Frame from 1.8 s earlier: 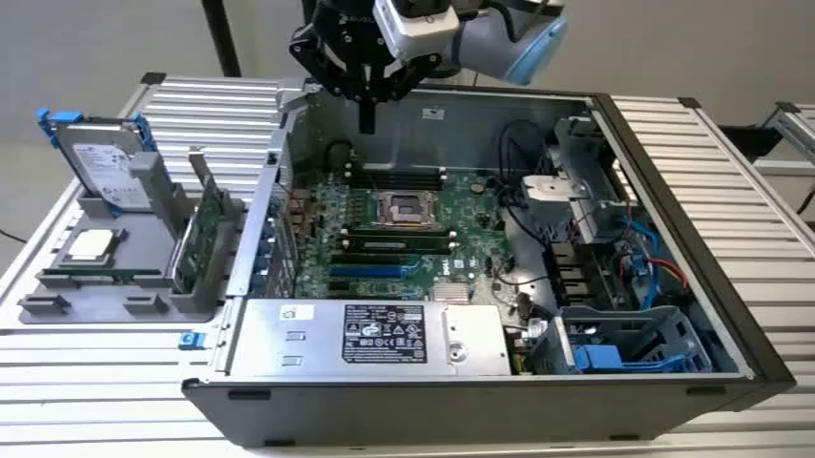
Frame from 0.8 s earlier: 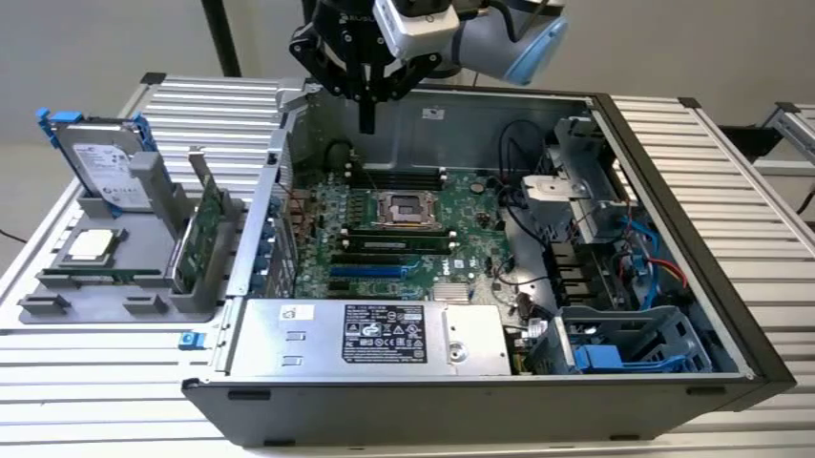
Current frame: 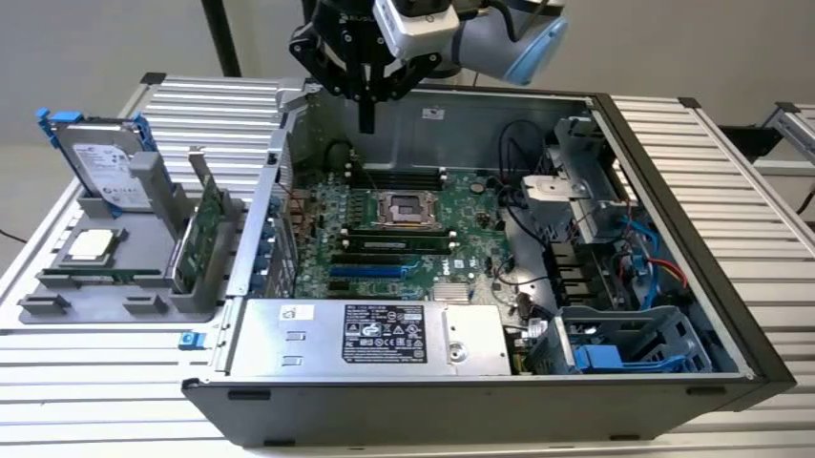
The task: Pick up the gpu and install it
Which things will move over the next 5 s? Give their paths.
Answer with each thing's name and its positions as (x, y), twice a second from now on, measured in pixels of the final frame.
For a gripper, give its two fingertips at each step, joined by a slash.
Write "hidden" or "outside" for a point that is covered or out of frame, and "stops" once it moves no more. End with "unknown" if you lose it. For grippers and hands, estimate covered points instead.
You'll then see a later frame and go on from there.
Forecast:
gripper: (367, 129)/(367, 129) (361, 129)/(361, 129) (357, 129)/(357, 129) (353, 129)/(353, 129) (349, 129)/(349, 129) (346, 129)/(346, 129) (342, 129)/(342, 129) (340, 128)/(340, 128) (337, 128)/(337, 128) stops

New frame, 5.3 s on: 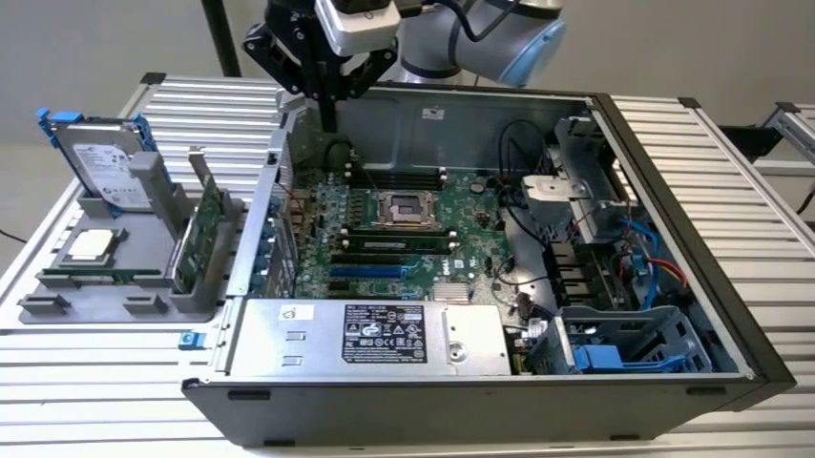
gripper: (330, 128)/(330, 128) (327, 128)/(327, 128) (324, 128)/(324, 128) (320, 128)/(320, 128) (317, 128)/(317, 128) (314, 128)/(314, 128) (311, 128)/(311, 128) (308, 128)/(308, 128) (305, 128)/(305, 128) stops

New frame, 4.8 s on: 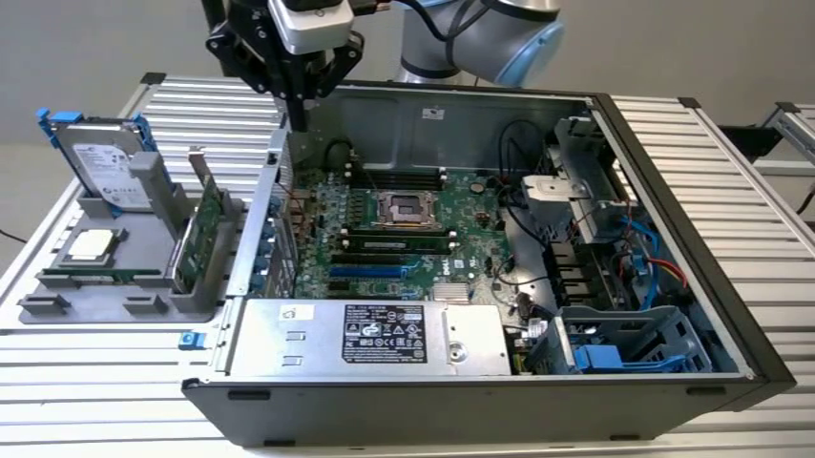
gripper: (300, 128)/(300, 128) (297, 127)/(297, 127) (294, 127)/(294, 127) (291, 127)/(291, 127) (288, 127)/(288, 127) (285, 127)/(285, 127) (282, 127)/(282, 127) (280, 127)/(280, 127) (277, 127)/(277, 127) stops

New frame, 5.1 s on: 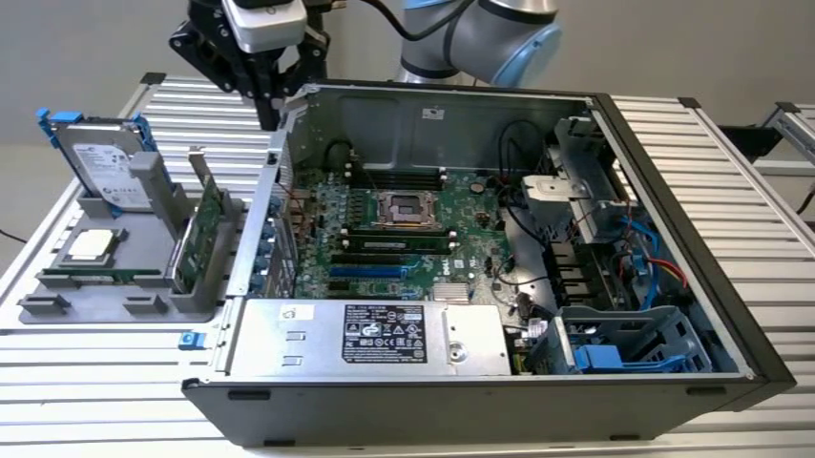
gripper: (270, 127)/(270, 127) (264, 127)/(264, 127) (256, 126)/(256, 126) (249, 126)/(249, 126) (242, 126)/(242, 126) (236, 126)/(236, 126) (229, 126)/(229, 126) (221, 125)/(221, 125) (214, 125)/(214, 125) (208, 125)/(208, 125) (199, 125)/(199, 125)

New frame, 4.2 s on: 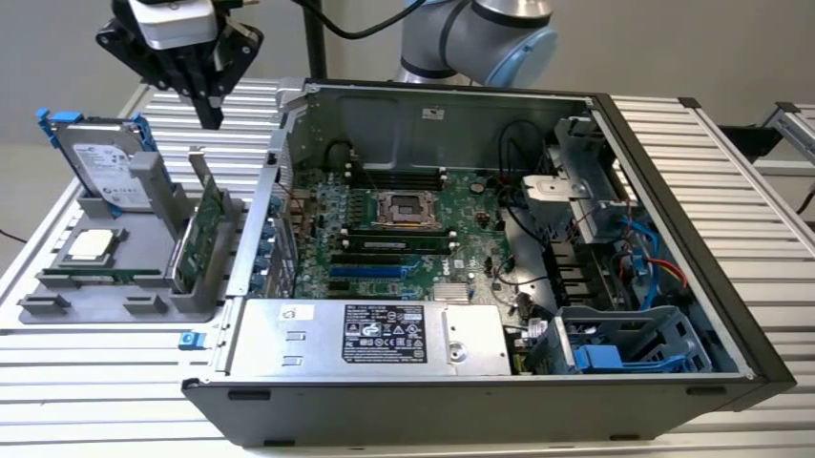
gripper: (212, 125)/(212, 125) (204, 125)/(204, 125) (196, 125)/(196, 125) (189, 125)/(189, 125) (182, 124)/(182, 124) (175, 124)/(175, 124) (168, 124)/(168, 124) (160, 124)/(160, 124) (153, 124)/(153, 124) (146, 124)/(146, 124) (140, 123)/(140, 123)

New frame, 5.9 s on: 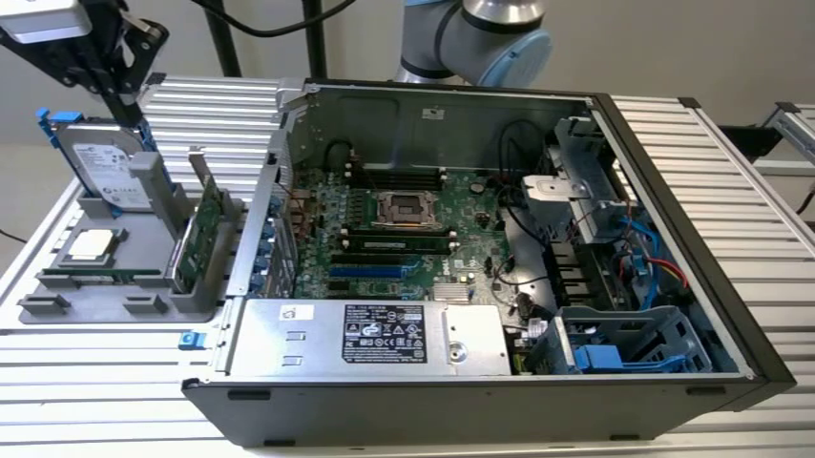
gripper: (129, 123)/(129, 123) (123, 123)/(123, 123) (122, 123)/(122, 123) (122, 123)/(122, 123) (162, 114)/(68, 108) (162, 114)/(68, 108) (162, 114)/(67, 109) (164, 115)/(69, 110) (167, 116)/(73, 111) stops

